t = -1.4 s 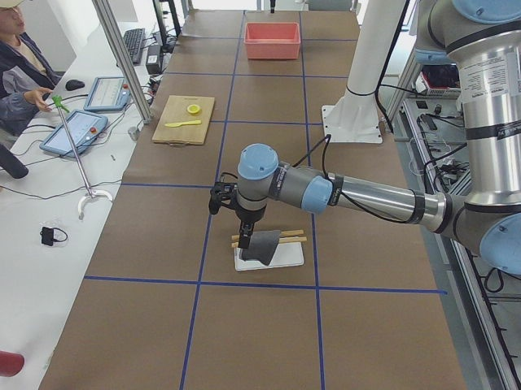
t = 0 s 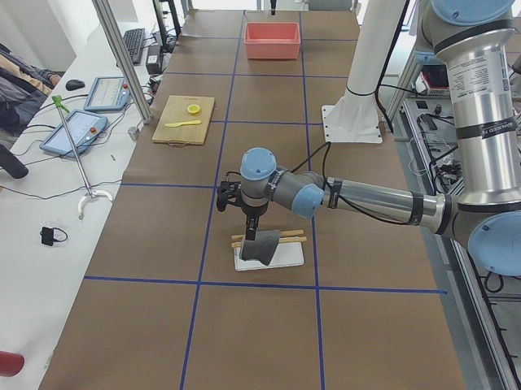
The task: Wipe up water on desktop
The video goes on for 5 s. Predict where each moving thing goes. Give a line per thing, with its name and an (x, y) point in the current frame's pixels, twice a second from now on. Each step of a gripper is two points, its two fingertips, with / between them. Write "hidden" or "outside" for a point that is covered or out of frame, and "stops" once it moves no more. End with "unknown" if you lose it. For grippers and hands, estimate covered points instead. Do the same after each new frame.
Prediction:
dark grey cloth: (260, 246) (260, 246) (260, 246) (260, 246) (260, 246) (260, 246) (260, 246) (260, 244) (258, 229) (250, 185) (249, 154)
robot's left gripper: (251, 237)/(255, 213) (257, 253)/(259, 229) (257, 252)/(259, 233) (256, 251)/(258, 235) (256, 250)/(257, 236) (256, 250)/(257, 236) (253, 249)/(255, 236) (256, 236)/(256, 235) (257, 223)/(257, 222) (247, 177)/(247, 176) (243, 131)/(243, 130)
robot's right gripper: (274, 16)/(274, 9) (274, 17)/(273, 11) (274, 18)/(273, 11) (274, 18)/(273, 11) (273, 18)/(273, 11) (273, 18)/(273, 11) (273, 18)/(273, 11) (274, 18)/(273, 11) (273, 18)/(273, 11) (271, 18)/(269, 12) (266, 25)/(262, 20)

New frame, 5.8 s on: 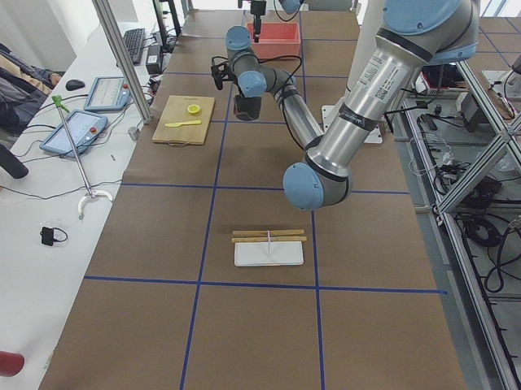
dark grey cloth: (247, 107) (247, 97) (247, 92) (247, 87) (251, 84) (257, 83) (263, 81) (265, 84) (267, 87) (271, 96) (276, 103)
robot's left gripper: (243, 97)/(243, 96) (244, 87)/(243, 87) (242, 78)/(242, 78) (243, 77)/(243, 76) (249, 74)/(249, 73) (257, 71)/(256, 71) (260, 71)/(260, 70) (261, 71)/(260, 71) (256, 74)/(251, 64) (252, 84)/(242, 66) (251, 102)/(241, 83)
robot's right gripper: (257, 44)/(256, 40) (260, 60)/(258, 55) (266, 73)/(263, 69) (270, 79)/(266, 74) (273, 82)/(266, 76) (273, 84)/(267, 79) (270, 83)/(267, 80) (269, 82)/(268, 82) (270, 83)/(269, 83) (275, 98)/(275, 98) (281, 111)/(282, 111)

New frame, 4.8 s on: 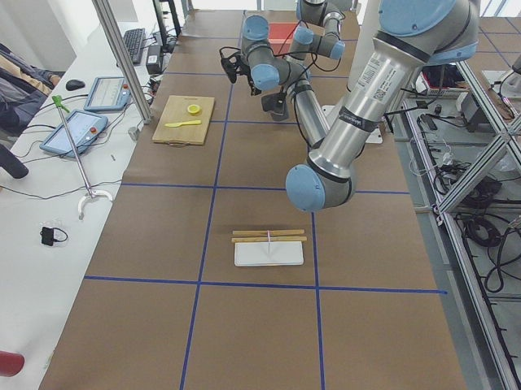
dark grey cloth: (275, 106) (277, 97) (279, 88) (278, 80) (276, 73) (279, 90) (279, 98) (276, 92) (274, 86) (274, 95) (274, 104)
robot's left gripper: (253, 94)/(243, 76) (246, 108)/(236, 88) (242, 117)/(232, 97) (232, 137)/(224, 116) (225, 167)/(221, 144) (220, 180)/(219, 156) stops
robot's right gripper: (278, 108)/(278, 108) (286, 112)/(286, 111) (282, 92)/(282, 92) (280, 70)/(280, 70) (278, 69)/(278, 69) (283, 86)/(283, 86) (280, 112)/(280, 111) (281, 108)/(281, 107) (277, 85)/(277, 84) (275, 71)/(275, 70) (277, 88)/(277, 88)

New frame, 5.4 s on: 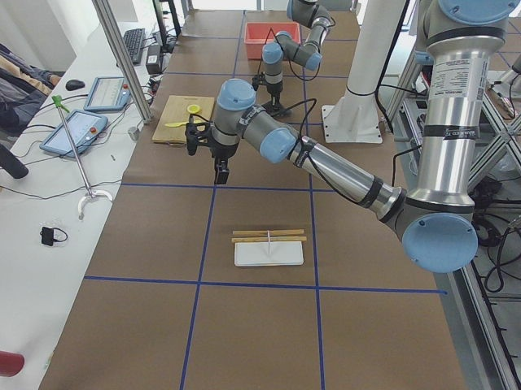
dark grey cloth: (274, 110) (274, 110) (271, 88) (268, 63) (268, 43) (271, 30) (275, 18) (275, 22) (274, 27) (273, 35) (273, 40)
robot's left gripper: (217, 182)/(215, 158) (217, 182)/(215, 158) (217, 182)/(215, 158) (218, 186)/(216, 162) (225, 204)/(227, 180) (232, 220)/(237, 196) (236, 227)/(240, 202) (237, 226)/(242, 201) (238, 226)/(242, 201) (237, 228)/(242, 202) (243, 244)/(250, 219)
robot's right gripper: (277, 111)/(277, 110) (276, 113)/(276, 113) (277, 86)/(277, 85) (275, 63)/(275, 63) (267, 34)/(267, 34) (272, 14)/(272, 14) (278, 15)/(278, 15) (279, 18)/(279, 18) (277, 22)/(276, 21) (275, 23)/(273, 17) (271, 16)/(269, 10)

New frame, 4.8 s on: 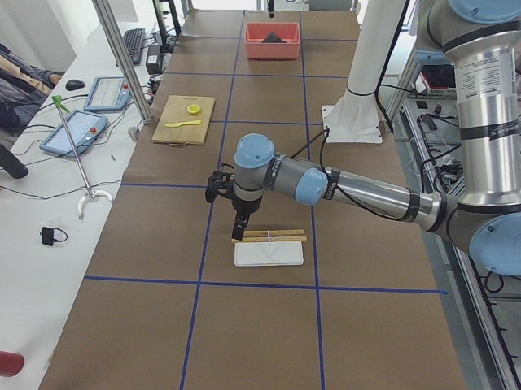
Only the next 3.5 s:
robot's left gripper: (238, 237)/(246, 212) (249, 251)/(254, 225) (254, 261)/(262, 235) (245, 261)/(254, 234) (244, 261)/(252, 233) (244, 260)/(252, 233) (244, 260)/(252, 233) (242, 255)/(251, 227)

